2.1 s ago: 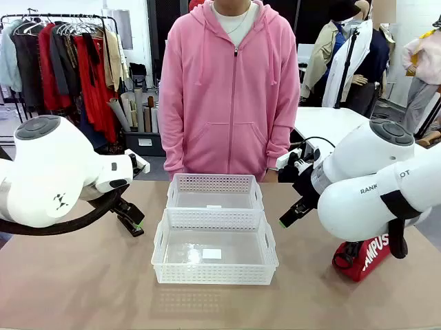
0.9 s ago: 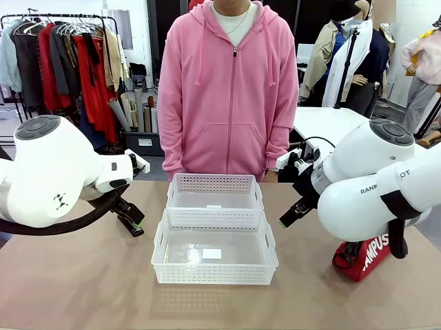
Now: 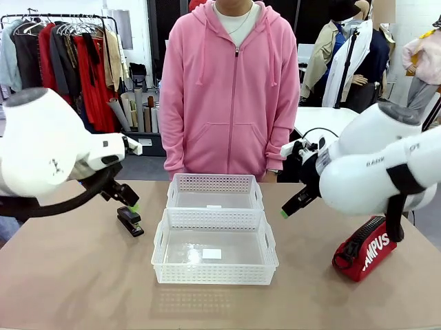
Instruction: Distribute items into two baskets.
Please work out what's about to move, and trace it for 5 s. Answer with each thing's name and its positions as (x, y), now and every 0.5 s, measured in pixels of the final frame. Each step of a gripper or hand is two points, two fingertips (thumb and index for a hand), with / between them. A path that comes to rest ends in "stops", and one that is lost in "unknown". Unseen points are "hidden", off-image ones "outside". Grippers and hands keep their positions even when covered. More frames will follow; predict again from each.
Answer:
hand on the right: (261, 188)/(265, 197) (263, 188)/(267, 196) (265, 186)/(269, 195) (265, 182)/(269, 191) (282, 182)/(295, 193) (299, 182)/(321, 194) (316, 181)/(347, 196) (317, 188)/(350, 200) (314, 186)/(346, 197) stops
robot's left gripper: (134, 208)/(111, 197) (104, 179)/(84, 176) (56, 151)/(35, 152) (12, 135)/outside (4, 149)/outside outside outside outside stops
robot's right gripper: (305, 201)/(283, 214) (328, 178)/(308, 184) (361, 161)/(342, 162) (389, 157)/(371, 154) (412, 154)/(395, 149) (413, 154)/(396, 149) (414, 158)/(397, 152) (416, 160)/(399, 154) (416, 161)/(400, 155) (417, 162)/(400, 155) (395, 172)/(378, 163)

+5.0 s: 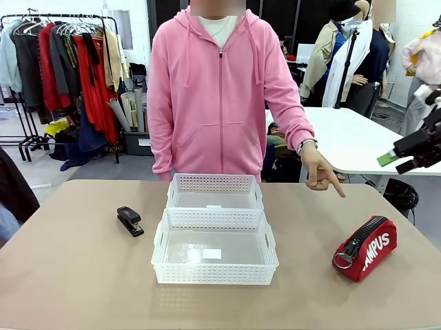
hand on the right: (312, 185)/(344, 197) (314, 186)/(345, 198) (316, 187)/(347, 200) (317, 188)/(349, 201) (316, 189)/(348, 202) (313, 188)/(343, 201) (307, 187)/(336, 200) (302, 186)/(328, 199) (263, 174)/(265, 179) (258, 184)/(263, 192) (259, 184)/(263, 193)
robot's right gripper: (395, 172)/(378, 163) (394, 182)/(369, 172) (403, 197)/(372, 191) (404, 210)/(368, 202) (396, 212)/(359, 198) (401, 224)/(365, 208) (397, 229)/(363, 212) (385, 240)/(352, 223) (382, 248)/(350, 231) stops

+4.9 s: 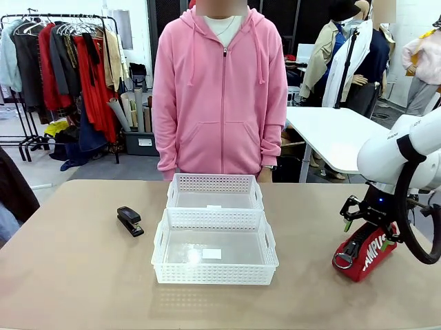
red zippered pencil case: (365, 248) (364, 249) (363, 247) (362, 244) (361, 241) (357, 223) (354, 202) (350, 181) (358, 175) (366, 168) (368, 167)
robot's right gripper: (379, 249)/(347, 232) (373, 249)/(353, 238) (365, 245)/(360, 243) (364, 245)/(362, 243) (363, 240)/(361, 239) (369, 212)/(366, 212) (357, 191)/(356, 191) (341, 182)/(339, 183) (352, 169)/(351, 170) (357, 167)/(355, 168) (356, 168)/(355, 169)

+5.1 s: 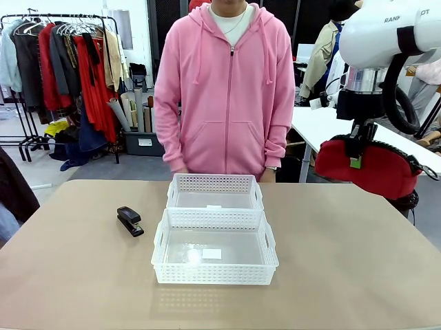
red zippered pencil case: (368, 167) (368, 167) (368, 167) (368, 167) (365, 173) (363, 180) (359, 187) (350, 198) (327, 208) (307, 212) (287, 215)
hand on the left: (191, 184)/(186, 192) (225, 124)/(231, 120) (231, 149)/(217, 160) (227, 159)/(215, 171) (227, 159)/(216, 170) (227, 159)/(217, 169) (227, 158)/(218, 169) (228, 160)/(217, 171) (228, 162)/(216, 174) (225, 164)/(213, 175) (259, 63)/(238, 26)
robot's right gripper: (356, 168)/(355, 169) (356, 168)/(355, 169) (356, 168)/(355, 169) (356, 168)/(355, 169) (356, 168)/(355, 169) (354, 173)/(353, 174) (346, 190)/(346, 191) (339, 200)/(339, 201) (317, 210)/(317, 212) (295, 216)/(296, 217) (277, 221)/(278, 222)

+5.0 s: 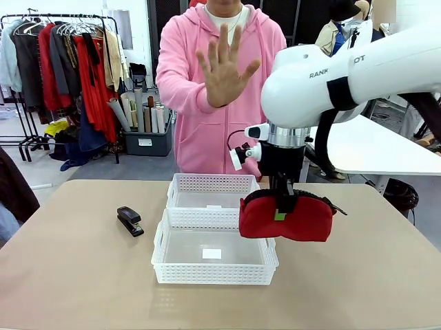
red zippered pencil case: (287, 215) (316, 210) (353, 204) (361, 202) (361, 202) (361, 202) (361, 202) (353, 201) (334, 197) (305, 190) (283, 182)
hand on the left: (259, 63)/(238, 26) (256, 66)/(237, 31) (253, 69)/(238, 36) (249, 70)/(236, 40) (245, 71)/(234, 44) (236, 87)/(229, 69) (225, 137)/(214, 147) (222, 150)/(209, 171) stops
robot's right gripper: (277, 221)/(278, 222) (306, 214)/(307, 215) (351, 204)/(353, 206) (349, 206)/(350, 208) (349, 206)/(350, 208) (349, 206)/(350, 208) (349, 206)/(350, 207) (348, 206)/(349, 208) (323, 201)/(324, 202) (300, 194)/(301, 195) (276, 185)/(277, 186)

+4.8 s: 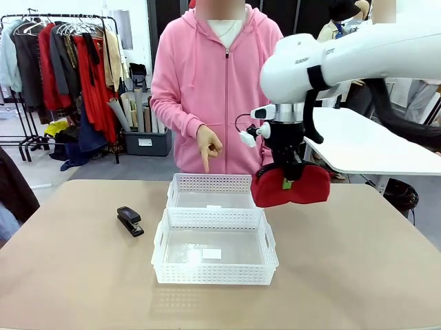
red zippered pencil case: (290, 185) (273, 178) (254, 175) (239, 178) (228, 182) (225, 189) (221, 195) (220, 198) stops
robot's right gripper: (285, 189)/(286, 190) (266, 180)/(267, 181) (247, 178)/(248, 179) (228, 177)/(229, 178) (221, 181)/(222, 182) (216, 184)/(217, 185) (215, 196)/(215, 198) (215, 199)/(215, 201) (214, 196)/(215, 203) (216, 177)/(217, 191) (216, 173)/(217, 188)

